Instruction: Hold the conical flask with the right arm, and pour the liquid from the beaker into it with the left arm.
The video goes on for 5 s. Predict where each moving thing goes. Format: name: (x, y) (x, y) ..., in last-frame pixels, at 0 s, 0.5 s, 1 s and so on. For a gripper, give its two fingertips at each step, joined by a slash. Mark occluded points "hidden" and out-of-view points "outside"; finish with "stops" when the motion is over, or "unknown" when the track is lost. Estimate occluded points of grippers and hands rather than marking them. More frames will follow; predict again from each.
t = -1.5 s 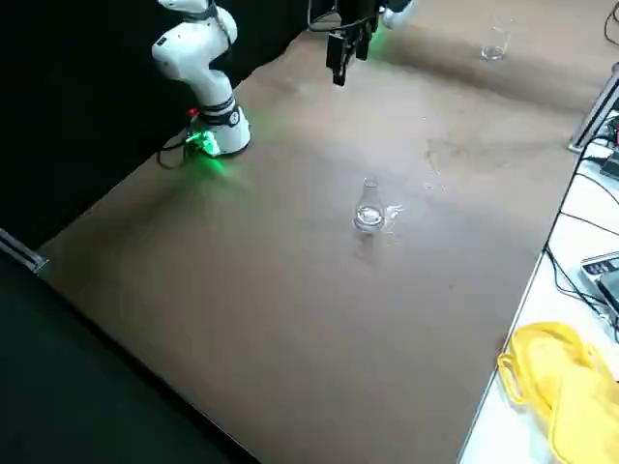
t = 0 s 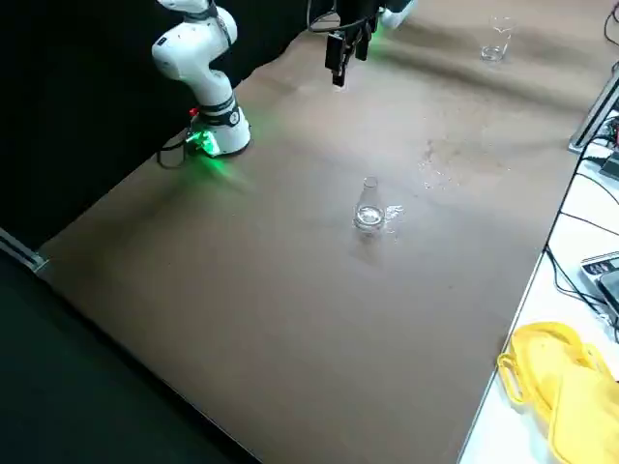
left gripper: (339, 86)/(362, 60) (339, 86)/(362, 60) (339, 85)/(362, 59) (339, 85)/(362, 59) (341, 84)/(363, 58) (343, 83)/(365, 57) (344, 82)/(366, 56) (345, 83)/(366, 57) (347, 81)/(368, 54) (356, 94)/(373, 67) (364, 106)/(377, 79)
right gripper: outside outside outside (524, 12)/(549, 18) (515, 20)/(537, 26) (506, 28)/(526, 35) (496, 35)/(517, 42) (487, 38)/(514, 46) stops

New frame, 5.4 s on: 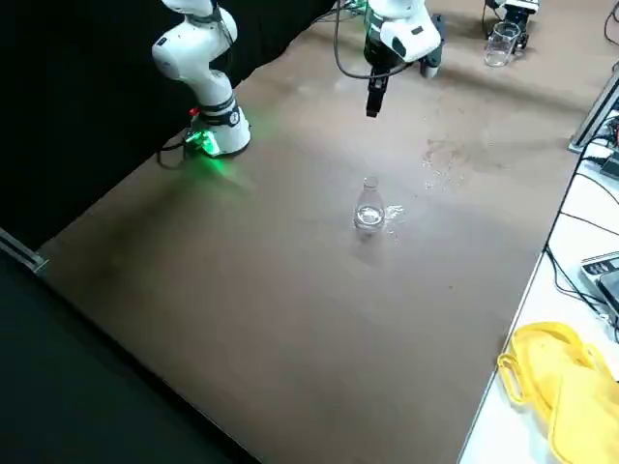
left gripper: (371, 116)/(381, 89) (379, 138)/(385, 113) (385, 160)/(387, 136) (379, 181)/(372, 159) (379, 194)/(364, 176) (381, 200)/(361, 184) (381, 203)/(361, 187) stops

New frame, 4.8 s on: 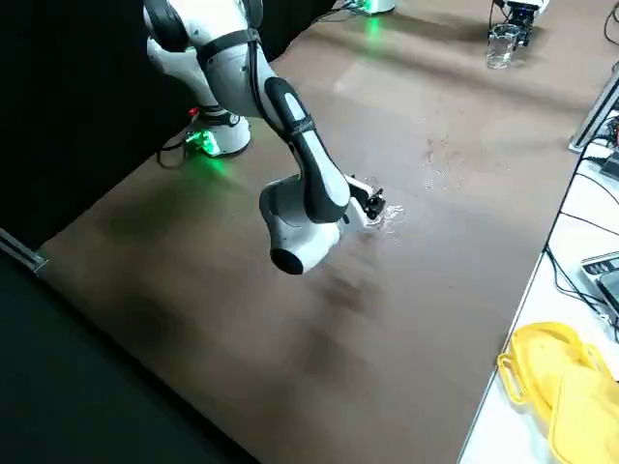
glass conical flask: (369, 207) (369, 207) (369, 207) (371, 205) (376, 200) (392, 188) (408, 175) (430, 152) (452, 129) (451, 113) (450, 105)
left gripper: (383, 205)/(360, 189) (381, 200)/(362, 189) (379, 196)/(363, 188) (381, 193)/(366, 185) (386, 187)/(372, 180) (403, 176)/(388, 168) (420, 163)/(405, 155) (442, 139)/(427, 132) (463, 115)/(449, 108) (463, 96)/(448, 90) (462, 88)/(448, 82)

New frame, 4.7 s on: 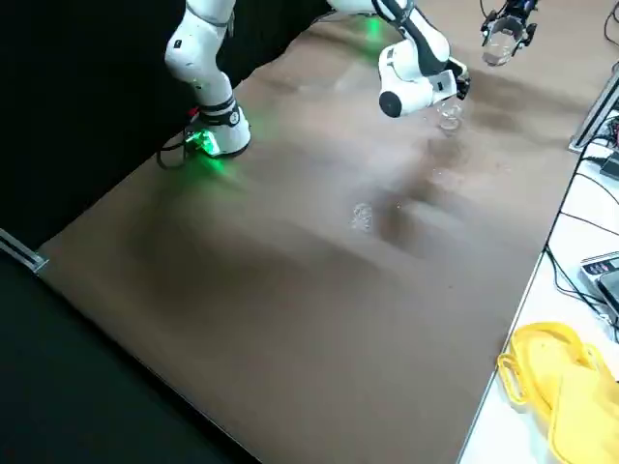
glass conical flask: (451, 107) (450, 104) (450, 100) (450, 98) (449, 98) (449, 97) (449, 97) (449, 94) (449, 91) stops
glass beaker: (502, 43) (496, 45) (490, 48) (485, 50) (485, 49) stops
left gripper: (462, 90)/(448, 84) (462, 87)/(447, 81) (462, 84)/(447, 79) (461, 82)/(447, 76) (461, 82)/(447, 76) (461, 82)/(447, 76) (461, 81)/(447, 75) (461, 80)/(447, 74) stops
right gripper: (485, 43)/(514, 53) (479, 45)/(508, 56) (473, 48)/(503, 58) (469, 50)/(499, 60) (469, 51)/(499, 59) (469, 51)/(499, 59) (468, 52)/(496, 59) (470, 51)/(497, 57) stops

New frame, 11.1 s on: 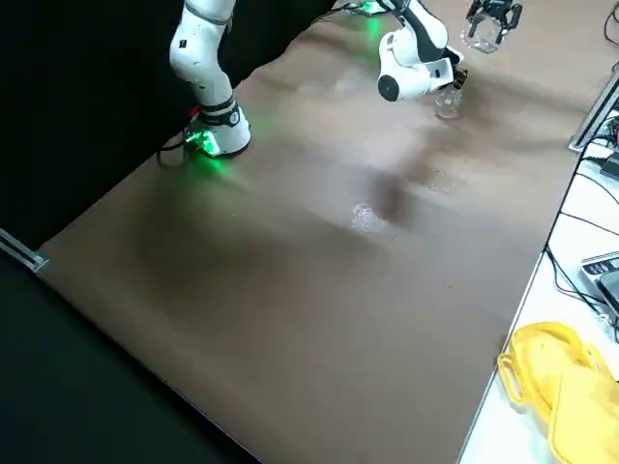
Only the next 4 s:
glass conical flask: (450, 96) (456, 114) (458, 134) (437, 156) (416, 179) (395, 199) (380, 206) (364, 213) (358, 211)
glass beaker: (484, 33) (503, 24) (519, 18) (515, 26) (511, 35) (508, 41) stops
left gripper: (462, 80)/(448, 74) (468, 98)/(455, 92) (470, 117)/(457, 110) (447, 141)/(434, 134) (424, 164)/(410, 157) (402, 184)/(389, 176) (386, 191)/(374, 177) (370, 198)/(360, 179) (364, 198)/(353, 178)
right gripper: (470, 36)/(498, 43) (488, 26)/(516, 32) (503, 19)/(531, 24) (500, 27)/(528, 32) (496, 35)/(524, 40) (495, 40)/(523, 45) (505, 31)/(533, 36) (515, 22)/(543, 27) outside

